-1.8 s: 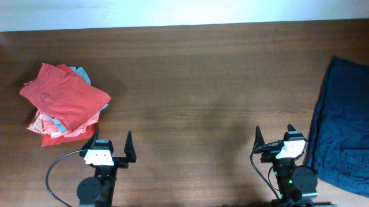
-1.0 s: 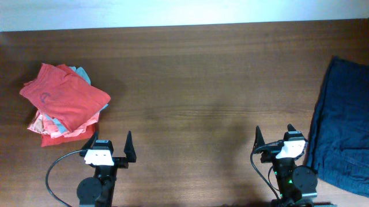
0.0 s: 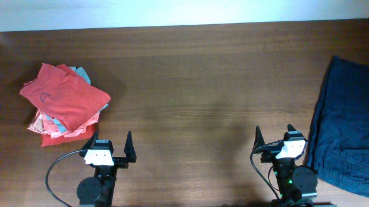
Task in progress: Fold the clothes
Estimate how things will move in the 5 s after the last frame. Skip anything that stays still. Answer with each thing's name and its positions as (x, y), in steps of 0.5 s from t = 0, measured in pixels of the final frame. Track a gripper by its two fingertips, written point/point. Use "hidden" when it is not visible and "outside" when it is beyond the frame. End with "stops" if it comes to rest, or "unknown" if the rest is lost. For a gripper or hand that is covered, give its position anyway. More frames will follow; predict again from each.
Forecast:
navy blue shorts: (347, 126) (347, 126) (347, 126) (347, 126) (347, 126) (347, 126) (341, 125) (308, 118) (261, 112) (216, 110) (215, 109)
robot's left gripper: (98, 132)/(129, 132) (101, 131)/(132, 133) (93, 123)/(127, 126) (94, 114)/(127, 116) (94, 115)/(127, 116) (94, 116)/(127, 118) (94, 116)/(127, 118) (94, 115)/(127, 117) (93, 113)/(127, 115) (100, 113)/(132, 115) (131, 138)/(154, 129)
robot's right gripper: (258, 127)/(288, 125) (258, 127)/(288, 125) (272, 119)/(306, 120) (273, 102)/(308, 104) (313, 121)/(341, 138) (308, 140)/(327, 154) (316, 148)/(316, 148) (300, 140)/(300, 140) (202, 108)/(205, 107) (211, 81)/(223, 79) (261, 73)/(278, 73)

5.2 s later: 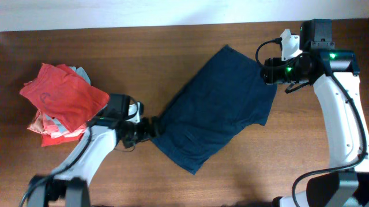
navy blue shorts: (215, 109) (223, 105) (199, 94) (195, 94) (197, 95) (207, 99) (217, 103) (219, 103) (219, 104) (216, 108) (199, 110)
robot's left gripper: (143, 138)/(165, 129) (164, 124)/(166, 123) (119, 89)/(132, 79) (129, 125)/(151, 115) (134, 125)/(155, 118) (134, 125)/(155, 118) (134, 129)/(155, 122) (143, 119)/(164, 114) (153, 107)/(169, 104) (158, 115)/(159, 115) (136, 111)/(137, 111)
robot's right gripper: (261, 73)/(278, 73) (262, 76)/(280, 75) (267, 79)/(286, 78) (262, 82)/(281, 81) (253, 88)/(270, 88) (255, 97)/(256, 97) (279, 121)/(280, 121) (279, 122)/(280, 122) (279, 122)/(280, 122) (278, 122)/(280, 122) (274, 106)/(286, 107)

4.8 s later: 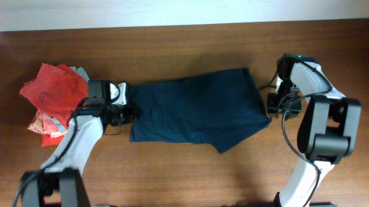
navy blue shorts: (202, 109) (195, 110) (188, 112) (180, 112) (175, 113) (177, 114) (181, 114) (184, 114) (187, 114) (192, 113) (192, 111)
robot's left gripper: (140, 111)/(141, 111) (135, 113)/(136, 113) (133, 106)/(134, 106) (136, 102)/(137, 102) (135, 99)/(136, 99) (137, 100)/(138, 100) (151, 101)/(152, 102) (159, 99)/(159, 99) (179, 97)/(180, 97) (191, 101)/(192, 101) (204, 102)/(217, 107)
robot's right gripper: (272, 118)/(285, 119) (255, 96)/(257, 96) (204, 105)/(205, 105) (178, 127)/(179, 126) (165, 137)/(166, 137) (204, 109)/(206, 109) (227, 124)/(229, 124) (229, 128)/(231, 128) (215, 138)/(218, 138) (214, 139)/(216, 139) (212, 140)/(217, 139)

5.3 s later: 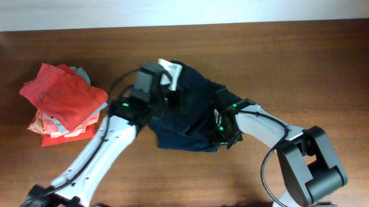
navy blue shorts: (191, 109) (199, 114) (199, 114) (199, 114) (199, 114) (182, 110) (161, 104) (136, 98) (93, 94) (77, 98) (75, 101)
robot's left gripper: (181, 88)/(193, 91) (157, 83)/(171, 84) (156, 91)/(171, 91) (162, 92)/(179, 93) (172, 77)/(188, 80) (184, 85)/(196, 87) (189, 91)/(190, 91) (123, 64)/(124, 64) (72, 62)/(73, 62) (45, 65)/(46, 65) (18, 81)/(21, 80)
robot's right gripper: (215, 144)/(221, 144) (244, 128)/(255, 129) (237, 125)/(249, 126) (232, 131)/(244, 132) (232, 131)/(244, 131) (232, 131)/(244, 132) (234, 133)/(246, 133) (245, 123)/(258, 123) stops

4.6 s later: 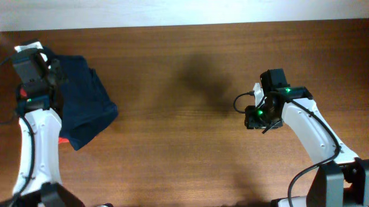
navy blue shorts: (75, 99) (75, 102) (75, 105) (75, 108) (72, 108) (69, 109) stops
robot's left gripper: (43, 69)/(44, 68) (8, 88)/(23, 80) (6, 94)/(35, 78) (27, 82)/(27, 82) (33, 97)/(33, 97) (22, 98)/(39, 87) (21, 70)/(52, 58) (106, 72)/(135, 74) (106, 95)/(136, 98) (101, 120)/(133, 126) (107, 144)/(137, 149)
robot's right gripper: (246, 124)/(259, 124) (246, 124)/(259, 125) (246, 124)/(259, 125) (246, 125)/(259, 125) (246, 128)/(259, 128) (246, 128)/(260, 128) (245, 122)/(261, 122) (238, 96)/(265, 95) (246, 98)/(275, 99) (253, 124)/(283, 123) (252, 134)/(281, 133)

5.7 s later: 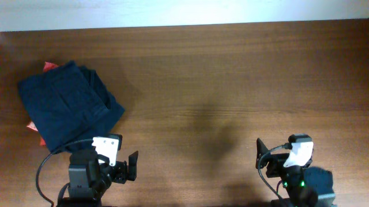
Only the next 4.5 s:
robot's left gripper: (107, 149)/(137, 153) (107, 149)/(137, 153) (107, 149)/(137, 153) (107, 149)/(137, 153) (105, 146)/(136, 151) (104, 129)/(135, 134) stops
robot's right gripper: (258, 139)/(289, 137) (262, 123)/(293, 121) (258, 125)/(288, 124) stops

